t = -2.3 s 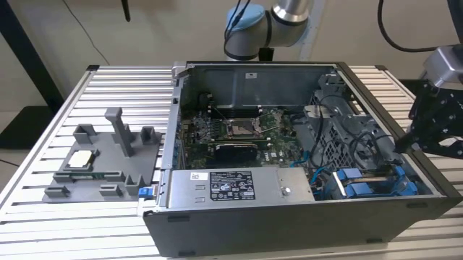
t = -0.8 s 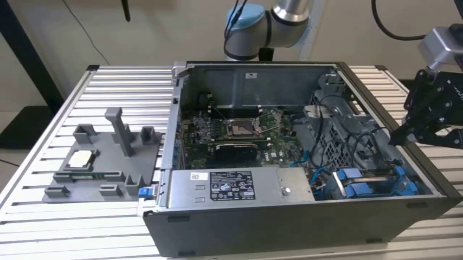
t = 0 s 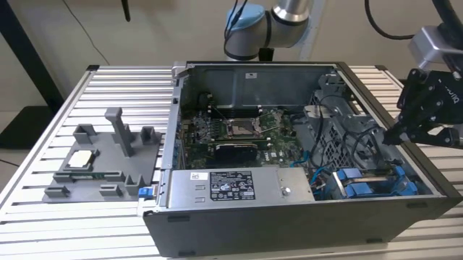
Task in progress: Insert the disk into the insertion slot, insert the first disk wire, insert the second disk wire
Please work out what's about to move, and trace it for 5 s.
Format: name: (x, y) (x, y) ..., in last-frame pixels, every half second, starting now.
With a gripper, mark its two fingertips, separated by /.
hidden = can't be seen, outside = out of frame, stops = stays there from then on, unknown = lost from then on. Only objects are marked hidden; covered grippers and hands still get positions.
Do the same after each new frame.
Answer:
gripper: (391, 137)/(392, 141) (381, 137)/(382, 140) (373, 137)/(374, 141) (372, 138)/(373, 141) (372, 139)/(373, 143) (373, 141)/(374, 144) (374, 142)/(375, 145) (376, 142)/(377, 146) (376, 144)/(377, 147) (379, 144)/(381, 148) (380, 144)/(382, 148)

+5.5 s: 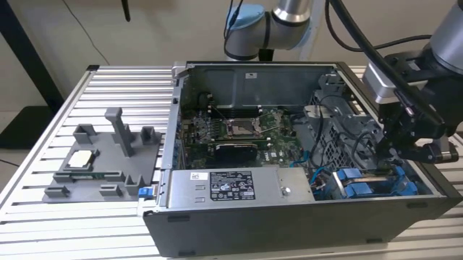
gripper: (383, 150)/(385, 154) (387, 158)/(389, 161) (387, 159)/(390, 163) (387, 159)/(390, 163) (387, 160)/(389, 164) (385, 162)/(387, 166) (381, 160)/(383, 163) (379, 160)/(381, 163) (378, 161)/(380, 165) stops

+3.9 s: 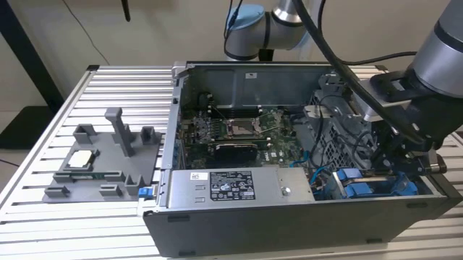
gripper: (378, 161)/(380, 164) (377, 162)/(379, 166) (376, 163)/(378, 166) (376, 163)/(378, 166) (375, 163)/(377, 167) (375, 163)/(377, 167) (374, 165)/(376, 169) (374, 161)/(379, 168) (380, 152)/(385, 160) stops

